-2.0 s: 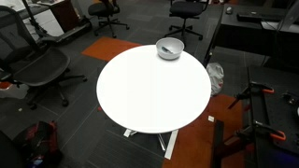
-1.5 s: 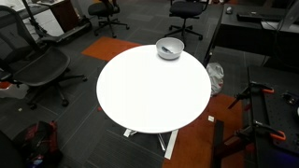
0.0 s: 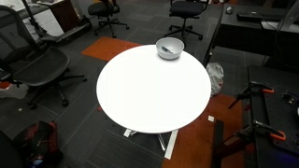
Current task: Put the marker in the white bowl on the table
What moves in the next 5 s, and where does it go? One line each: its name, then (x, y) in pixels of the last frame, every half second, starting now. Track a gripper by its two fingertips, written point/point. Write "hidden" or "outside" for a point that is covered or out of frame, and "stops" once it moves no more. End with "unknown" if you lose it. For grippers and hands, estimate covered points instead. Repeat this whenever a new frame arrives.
gripper: outside outside outside (189, 3)/(175, 7) (184, 17)/(171, 21) (182, 26)/(170, 31) (179, 30)/(168, 36) (176, 37)/(166, 43) (174, 43)/(164, 49) (173, 42)/(164, 48) (173, 48)/(165, 53)

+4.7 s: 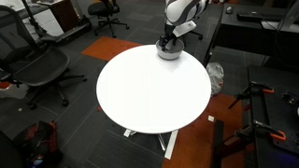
teal marker: (170, 51) (170, 51) (169, 47) (167, 43) (166, 37) (165, 31) (162, 44) (160, 61) (160, 74) (159, 85) (159, 89)
gripper: (174, 45)/(164, 50) (172, 50)/(166, 54) (169, 51)/(167, 52) (167, 45)/(165, 46) (166, 29)/(164, 30) (162, 27)/(160, 28) (157, 43)/(155, 45) (155, 60)/(154, 62) (156, 75)/(154, 77) (157, 78)/(155, 81) (157, 71)/(150, 81)

